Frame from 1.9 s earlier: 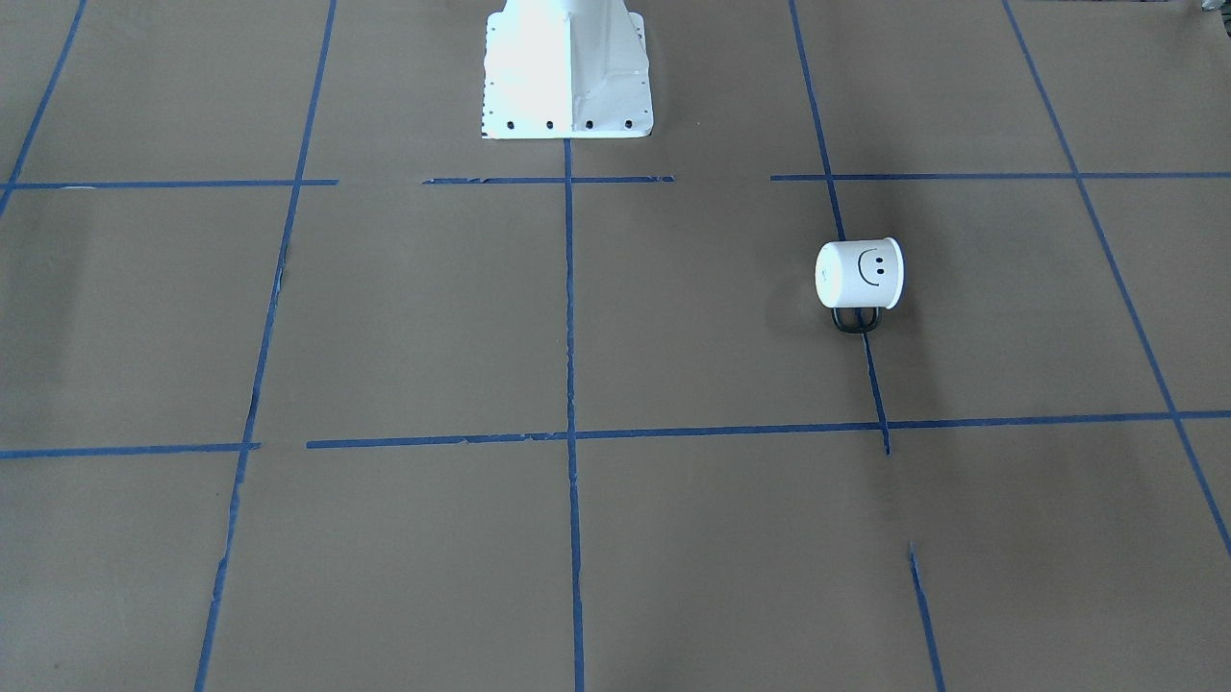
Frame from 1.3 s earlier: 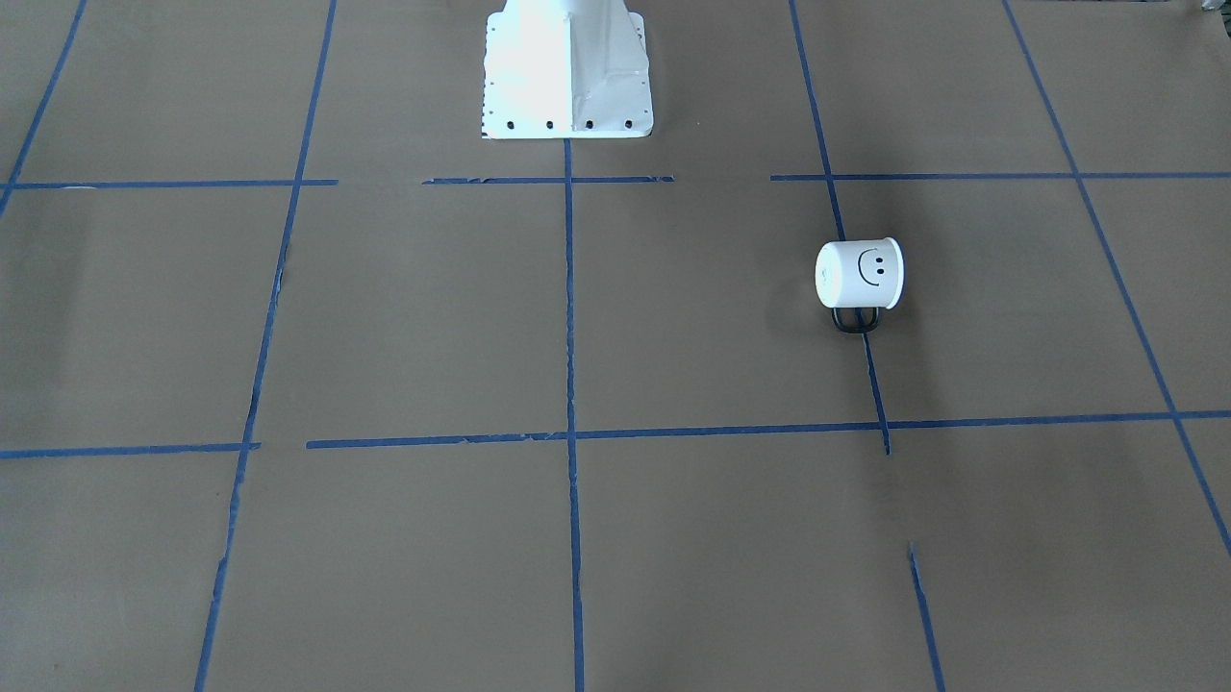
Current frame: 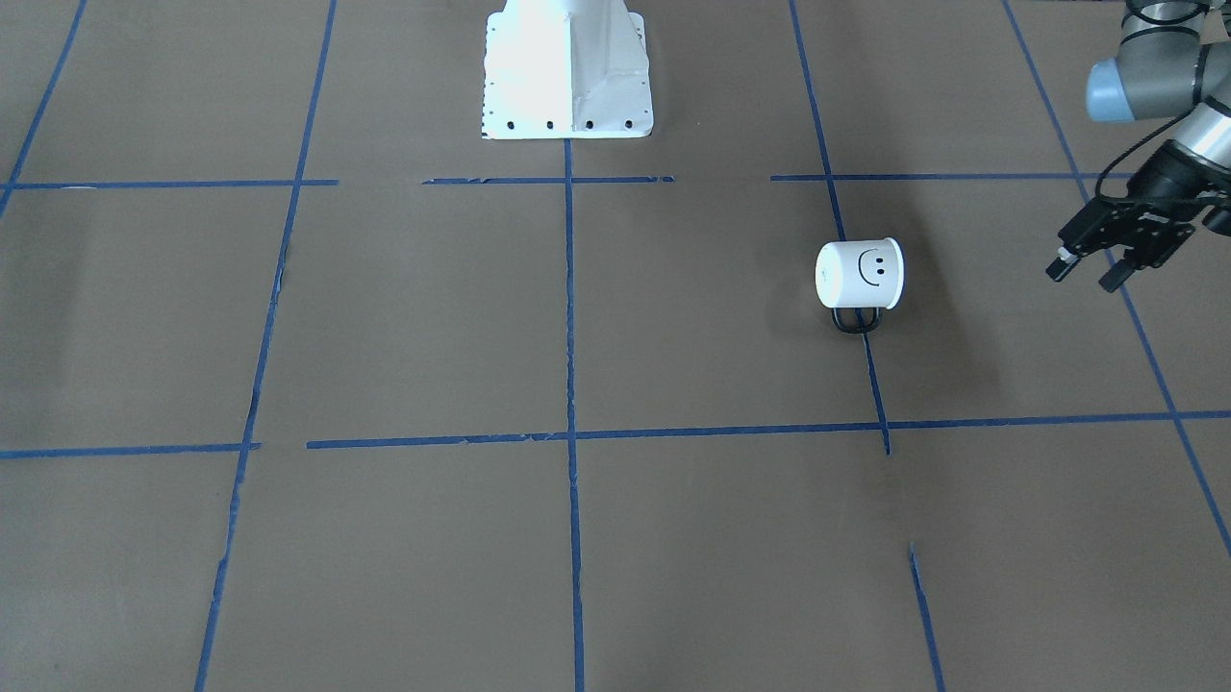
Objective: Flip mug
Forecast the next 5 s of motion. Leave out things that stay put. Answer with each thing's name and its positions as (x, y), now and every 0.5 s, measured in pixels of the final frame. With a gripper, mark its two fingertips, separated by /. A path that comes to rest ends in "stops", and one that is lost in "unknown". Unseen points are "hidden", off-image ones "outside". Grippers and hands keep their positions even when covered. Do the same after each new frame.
white smiley mug with black handle: (860, 279) (860, 279) (860, 279) (860, 279) (854, 273) (845, 264) (814, 272) (779, 282) (703, 294) (626, 306) (592, 311)
robot's left gripper: (1055, 286)/(1010, 275) (971, 257)/(945, 230) (918, 278)/(901, 243) (874, 266)/(864, 230) (843, 236)/(840, 223) (838, 237)/(838, 234) (831, 251)/(830, 249) (767, 260)/(764, 259) (650, 273)/(646, 273) (578, 305)/(573, 306) (557, 305)/(552, 307)

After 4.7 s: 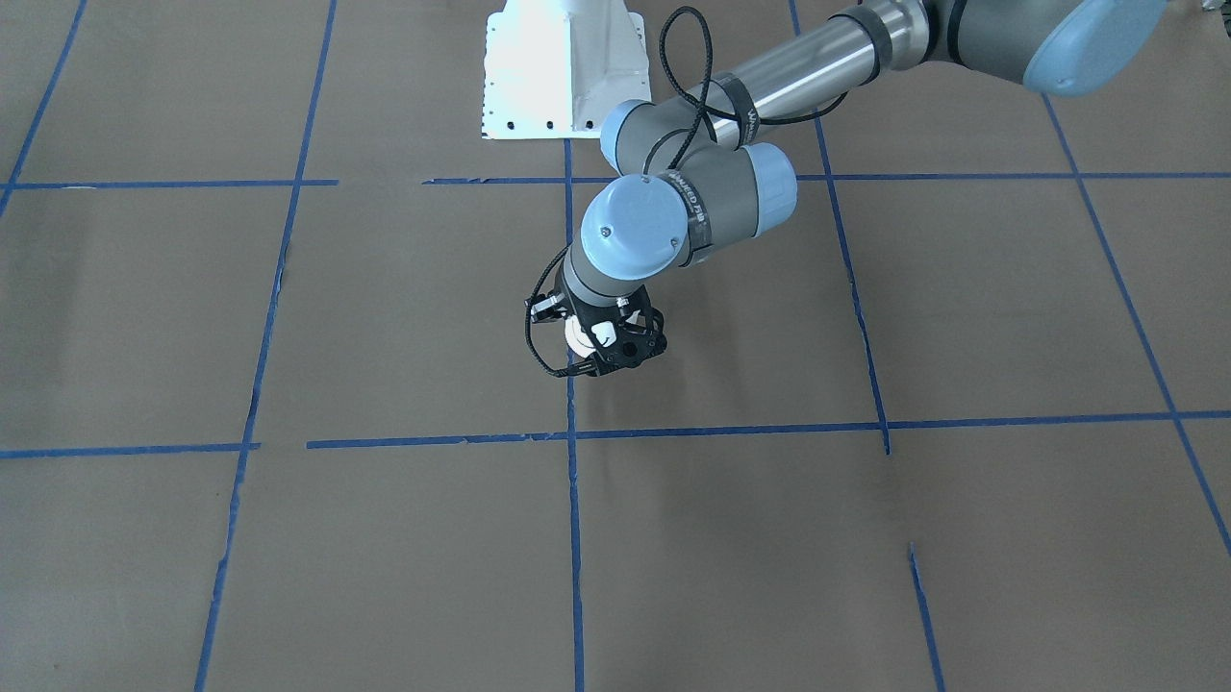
robot's left gripper: (569, 312)/(564, 313) (551, 301)/(545, 303) (604, 305)/(545, 320) (828, 308)/(752, 309) (1142, 326)/(1061, 309) outside outside stops

